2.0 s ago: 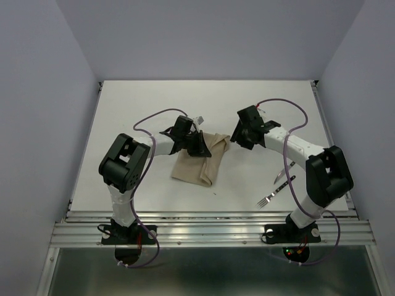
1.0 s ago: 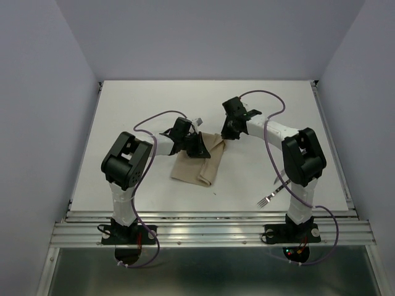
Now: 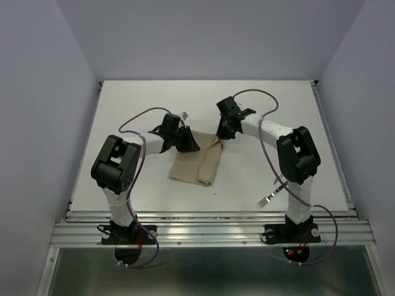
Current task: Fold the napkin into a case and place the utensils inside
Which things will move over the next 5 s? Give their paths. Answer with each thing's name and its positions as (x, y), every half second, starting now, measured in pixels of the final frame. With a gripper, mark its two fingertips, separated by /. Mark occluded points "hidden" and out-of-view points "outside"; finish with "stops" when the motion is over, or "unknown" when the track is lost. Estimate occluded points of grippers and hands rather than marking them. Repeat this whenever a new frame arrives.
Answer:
beige cloth napkin: (197, 158) (198, 157) (198, 157) (199, 156) (201, 156) (201, 156) (201, 156) (202, 156) stops
robot's left gripper: (198, 149)/(199, 148) (197, 149)/(197, 149) (198, 148)/(198, 148) (199, 148)/(199, 148) (199, 148)/(199, 148) (193, 149)/(198, 148) (200, 154)/(207, 151) (205, 155)/(210, 153) (212, 155)/(212, 155) stops
robot's right gripper: (220, 137)/(220, 137) (216, 136)/(216, 136) (213, 137)/(213, 137) (213, 136)/(214, 136) stops

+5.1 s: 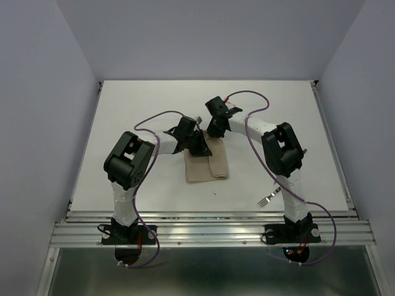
robot's left gripper: (211, 154)/(211, 154) (210, 153)/(214, 152) (211, 154)/(217, 151) (211, 156)/(218, 152) (216, 159)/(218, 158) (215, 159)/(215, 159) stops
robot's right gripper: (211, 134)/(213, 135) (211, 135)/(213, 135) (211, 135)/(213, 135) (211, 135)/(213, 136) (211, 135)/(213, 136) (212, 135)/(213, 136) (211, 135)/(213, 136) (211, 135)/(213, 136) (212, 135)/(217, 137) (221, 134)/(230, 137) (226, 164)/(226, 164)

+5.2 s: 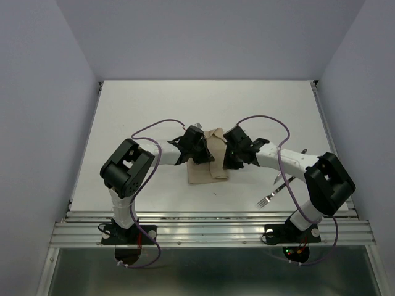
robot's left gripper: (213, 159)/(213, 159) (213, 159)/(213, 159) (214, 159)/(214, 159) (214, 159)/(214, 159) (214, 159)/(214, 159) (213, 160)/(214, 159) (208, 151)/(214, 148) (205, 135)/(217, 130) (208, 134)/(218, 131) (211, 136)/(218, 133) (214, 134)/(215, 134)
robot's right gripper: (224, 167)/(224, 167) (226, 171)/(226, 171) (222, 165)/(223, 165) (220, 172)/(220, 172) (220, 176)/(220, 176) stops

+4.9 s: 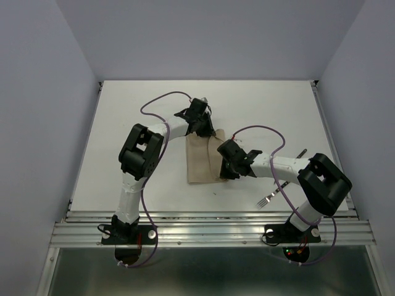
beige cloth napkin: (207, 157) (207, 157) (208, 157) (210, 158) (210, 159) (210, 160) (211, 161) stops
robot's right gripper: (221, 176)/(221, 176) (221, 176)/(221, 176) (224, 176)/(225, 176) (234, 137)/(234, 138) (224, 137)/(225, 137) (222, 136)/(222, 136) (221, 136)/(221, 136) (223, 140)/(223, 140) (223, 140)/(223, 140) (225, 143)/(225, 143) (226, 138)/(227, 138)

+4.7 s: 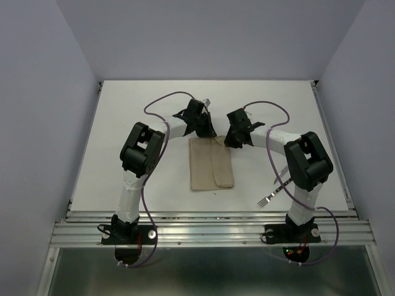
beige cloth napkin: (211, 163) (211, 164) (211, 164) (212, 166) (212, 167) (212, 167) (212, 167) (211, 167) (203, 159) (203, 160) (207, 162)
robot's left gripper: (216, 135)/(216, 135) (215, 135)/(215, 135) (213, 133)/(213, 133) (193, 129)/(200, 128) (189, 144)/(197, 142) (193, 145)/(199, 144) (198, 145)/(198, 145) (201, 142)/(201, 142) (207, 132)/(207, 132) (216, 135)/(216, 135) (225, 142)/(225, 142)
robot's right gripper: (226, 144)/(227, 144) (224, 134)/(224, 134) (223, 138)/(223, 138) (229, 143)/(229, 144) stops

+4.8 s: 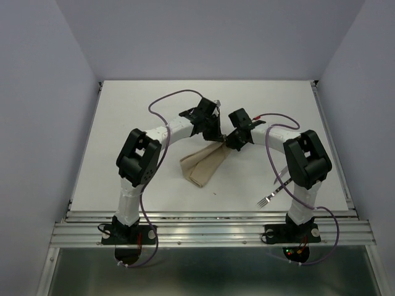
robot's left gripper: (223, 140)/(223, 140) (225, 143)/(225, 143) (227, 143)/(227, 143) (228, 145)/(228, 145) (227, 147)/(227, 147) (227, 148)/(227, 148) (229, 149)/(229, 149) (226, 149)/(232, 149) (223, 146)/(223, 146) (206, 175)/(206, 175) (206, 172)/(206, 172)
robot's right gripper: (228, 145)/(228, 145) (228, 145)/(228, 145) (229, 144)/(231, 146) (232, 149)/(243, 156) (233, 148)/(244, 156) (228, 140)/(238, 150) (229, 143)/(234, 149) (231, 146)/(232, 148) (231, 143)/(238, 150) (234, 134)/(239, 137) (229, 148)/(230, 148)

